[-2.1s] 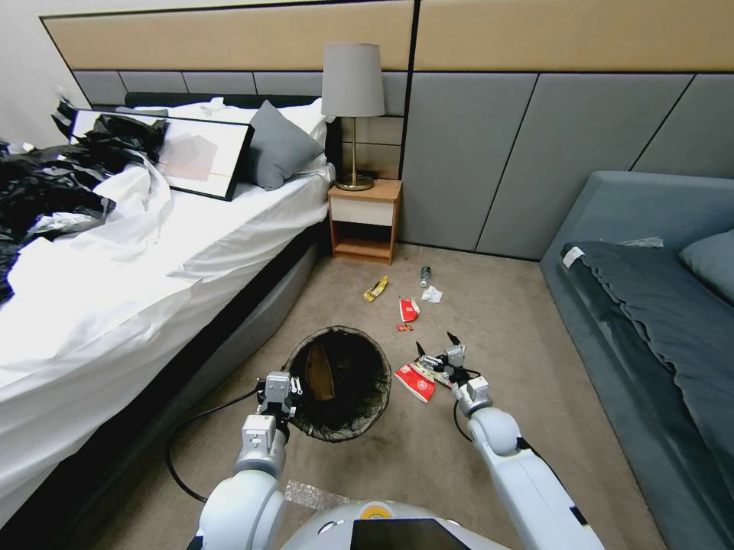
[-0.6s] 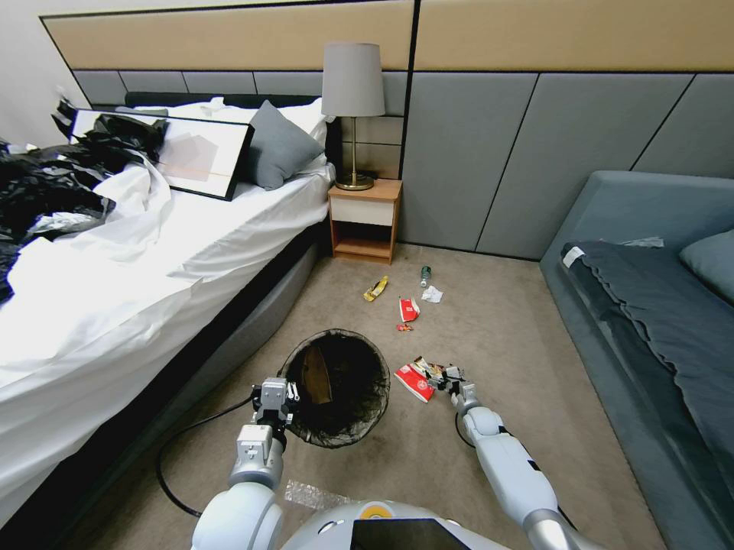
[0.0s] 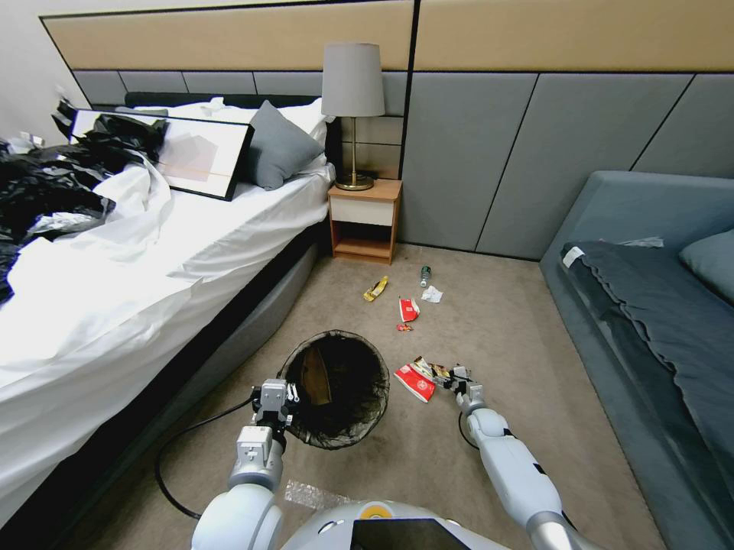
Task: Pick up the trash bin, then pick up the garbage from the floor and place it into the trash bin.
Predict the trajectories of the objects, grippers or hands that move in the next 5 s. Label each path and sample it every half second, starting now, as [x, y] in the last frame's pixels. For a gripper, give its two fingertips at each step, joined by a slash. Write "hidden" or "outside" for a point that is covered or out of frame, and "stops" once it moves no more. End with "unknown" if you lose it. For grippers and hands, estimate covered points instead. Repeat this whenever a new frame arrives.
long printed snack wrapper: [437, 372] [437, 372] [437, 372] [436, 371] [436, 370] [439, 356] [444, 329] [436, 297] [370, 340] [357, 358] [352, 369]
robot's right gripper: [456, 366]/[431, 369] [461, 374]/[436, 377] [465, 382]/[440, 383] [455, 379]/[443, 380] [448, 378]/[448, 378] [448, 376]/[448, 376] [456, 339]/[456, 339] [455, 309]/[455, 309] [401, 353]/[401, 353] [366, 395]/[366, 395] [367, 392]/[367, 392]

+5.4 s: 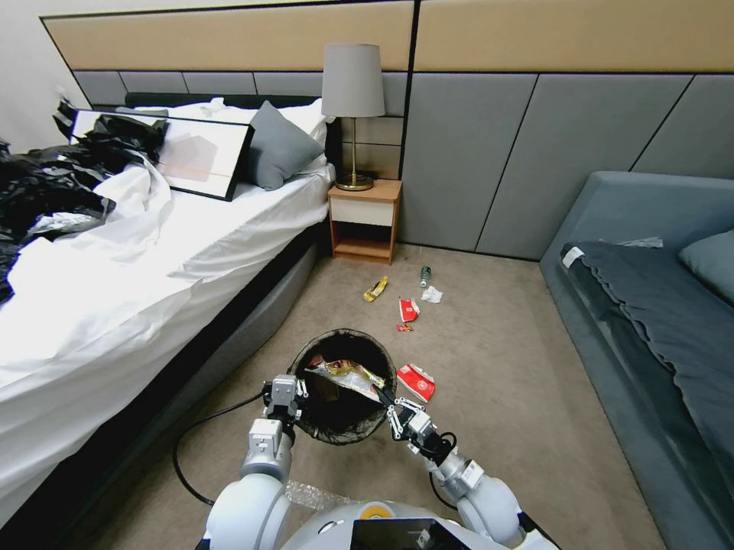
long printed snack wrapper: [347, 377] [357, 371] [367, 366] [376, 360] [364, 374] [363, 385] [370, 394] [363, 394] [361, 394] [358, 394] [355, 392]
robot's right gripper: [372, 388]/[372, 388] [383, 372]/[367, 387] [393, 366]/[360, 397] [390, 359]/[354, 394] [373, 371]/[341, 409] [366, 382]/[336, 420] [391, 389]/[364, 425] [405, 394]/[374, 421] [408, 374]/[375, 402] [439, 340]/[395, 359] [469, 346]/[422, 354]

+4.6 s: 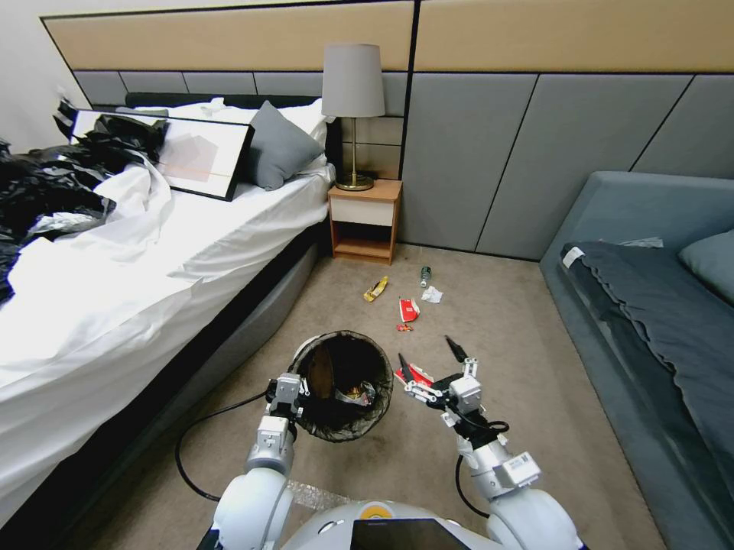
robot's right gripper: [446, 339]/[400, 356] [471, 348]/[424, 354] [477, 341]/[432, 344] [452, 325]/[417, 333] [426, 333]/[400, 344] [421, 349]/[398, 360] [422, 365]/[399, 374] [429, 370]/[406, 379] [431, 375]/[408, 383] [424, 378]/[413, 382] [420, 379]/[420, 379]

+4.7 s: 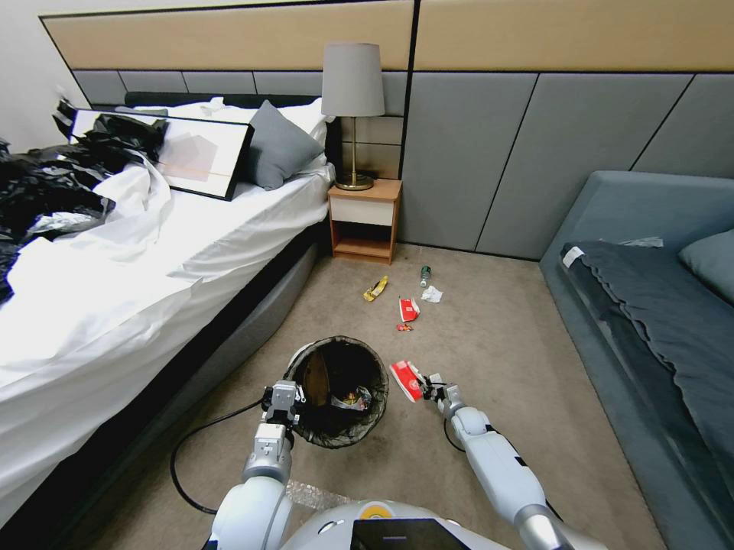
flattened red paper cup: [408, 380] [413, 374] [408, 337] [392, 310] [341, 333] [321, 382] [329, 388] [334, 381] stops
robot's right gripper: [422, 379]/[417, 381] [420, 379]/[420, 379] [420, 358]/[420, 358] [403, 315]/[402, 315] [348, 364]/[348, 364] [340, 393]/[339, 393] [348, 398]/[347, 399] [360, 381]/[341, 401] [377, 358]/[342, 391] [462, 329]/[414, 339] [486, 353]/[439, 354]

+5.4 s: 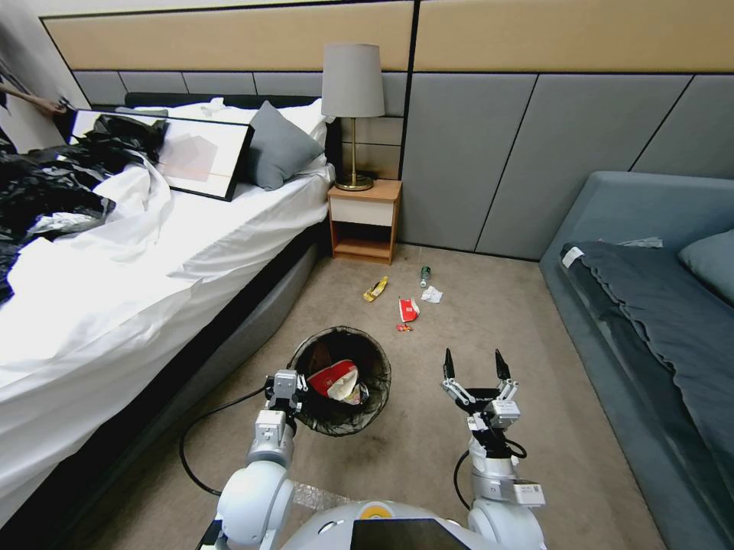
small red candy wrapper: [404, 328] [405, 333] [408, 354] [411, 375] [416, 403] [419, 424] [422, 430] stops
robot's right gripper: [493, 352]/[446, 351] [491, 351]/[446, 349] [491, 349]/[446, 347] [489, 348]/[444, 347] [490, 347]/[445, 346] [489, 344]/[444, 345] [487, 336]/[439, 340] [462, 330]/[419, 346] [429, 377]/[403, 405] [436, 409]/[416, 438] [446, 416]/[427, 443]

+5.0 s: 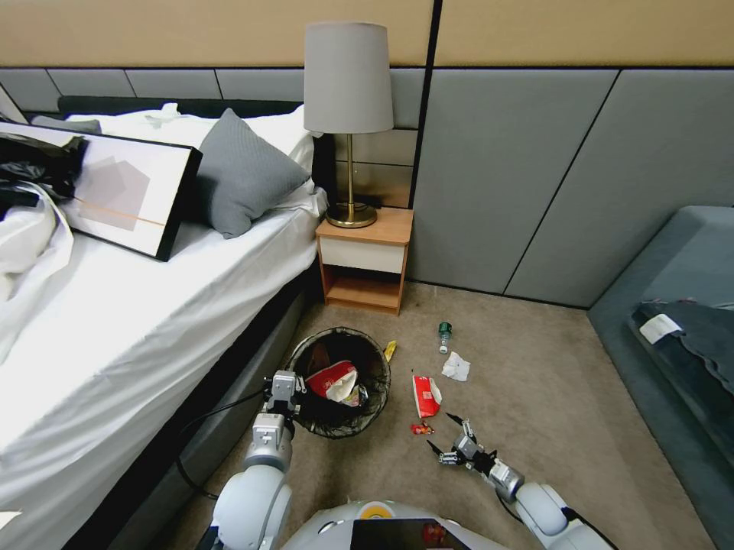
small red candy wrapper: [422, 430] [422, 430] [422, 430] [422, 430] [422, 430] [422, 430] [424, 430] [428, 430] [426, 419] [413, 392] [401, 365]
robot's right gripper: [446, 416]/[427, 443] [444, 417]/[425, 441] [437, 421]/[416, 443] [429, 426]/[408, 445] [439, 426]/[416, 442] [433, 420]/[412, 434] [429, 425]/[415, 435] [423, 430]/[422, 431] [422, 427]/[422, 428] [419, 410]/[419, 410] [395, 361]/[395, 362]

